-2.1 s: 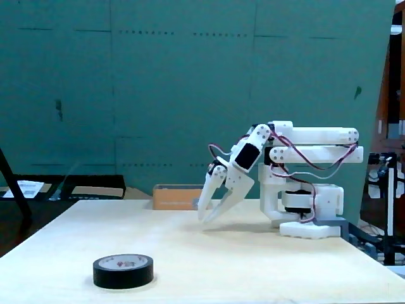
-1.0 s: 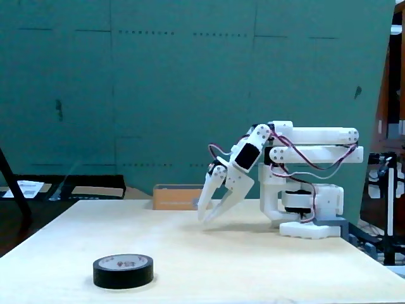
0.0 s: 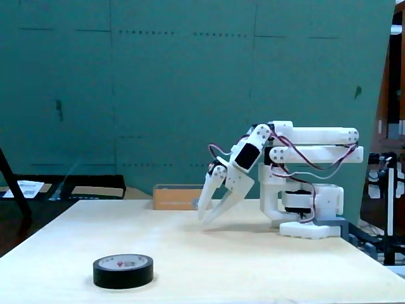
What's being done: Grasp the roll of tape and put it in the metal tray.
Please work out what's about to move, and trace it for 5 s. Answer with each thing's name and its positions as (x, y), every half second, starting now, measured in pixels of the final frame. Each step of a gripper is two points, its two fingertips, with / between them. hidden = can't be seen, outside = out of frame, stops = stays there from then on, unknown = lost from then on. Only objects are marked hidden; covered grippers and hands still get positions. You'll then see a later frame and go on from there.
white robot gripper: (200, 220)/(204, 224) (200, 220)/(204, 224) (200, 220)/(204, 224) (195, 205)/(199, 209) (189, 186)/(193, 191) (183, 167)/(186, 172) (168, 122)/(170, 127) (140, 149)/(144, 153) (133, 198)/(143, 201) (128, 214)/(150, 217) (122, 240)/(154, 241)

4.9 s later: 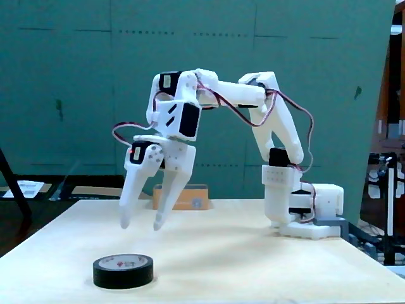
black roll of tape: (123, 271) (123, 271) (122, 260) (121, 230) (86, 130) (138, 137) (184, 166) (183, 172) (179, 179) (185, 175) hidden
white robot gripper: (124, 227)/(156, 229) (119, 269)/(151, 267) (122, 261)/(150, 259) (131, 233)/(150, 232) (96, 136)/(107, 145) (144, 141)/(153, 146) (190, 168)/(197, 171) (190, 175)/(196, 177) (186, 181)/(192, 183) (191, 176)/(197, 179) (190, 174)/(196, 176)

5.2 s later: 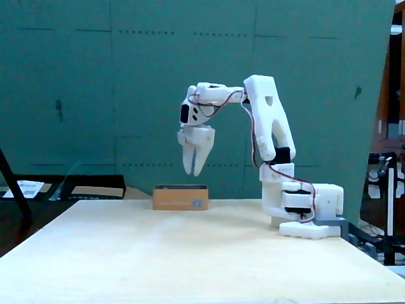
white robot gripper: (189, 174)/(196, 176) (118, 107)/(125, 114) (121, 45)/(124, 52) (138, 81)/(140, 88) (159, 142)/(161, 148) (179, 203)/(182, 208) (185, 208)/(189, 213) (191, 213)/(195, 218) (197, 219)/(201, 223) stops

